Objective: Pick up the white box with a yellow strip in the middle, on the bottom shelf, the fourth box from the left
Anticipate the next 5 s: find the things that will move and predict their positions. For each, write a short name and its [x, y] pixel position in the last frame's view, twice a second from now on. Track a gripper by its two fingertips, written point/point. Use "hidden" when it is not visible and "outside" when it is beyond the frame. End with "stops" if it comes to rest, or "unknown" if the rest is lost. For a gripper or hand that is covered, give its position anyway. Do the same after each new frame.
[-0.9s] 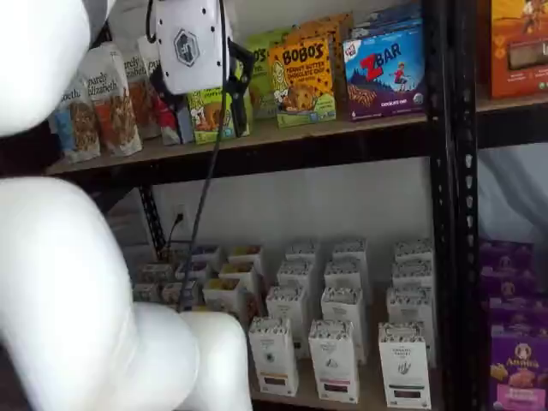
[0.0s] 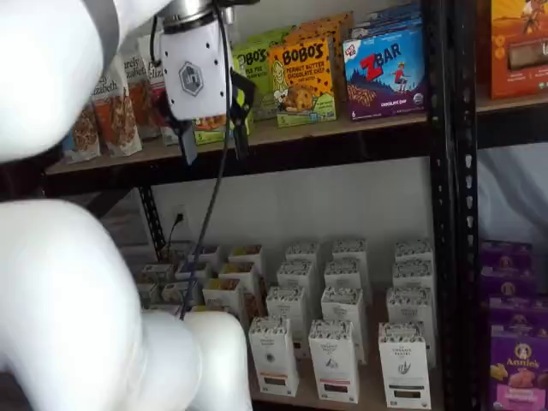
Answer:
gripper: [192, 153]/[240, 149] [209, 188]/[253, 180] [213, 208]/[254, 202] [215, 224]/[253, 221] [230, 238]/[266, 235] [234, 258]/[268, 257] [226, 276]/[259, 276] [227, 290]/[259, 290] [233, 301]/[264, 301] [235, 313]/[265, 315] [240, 318]/[269, 319]

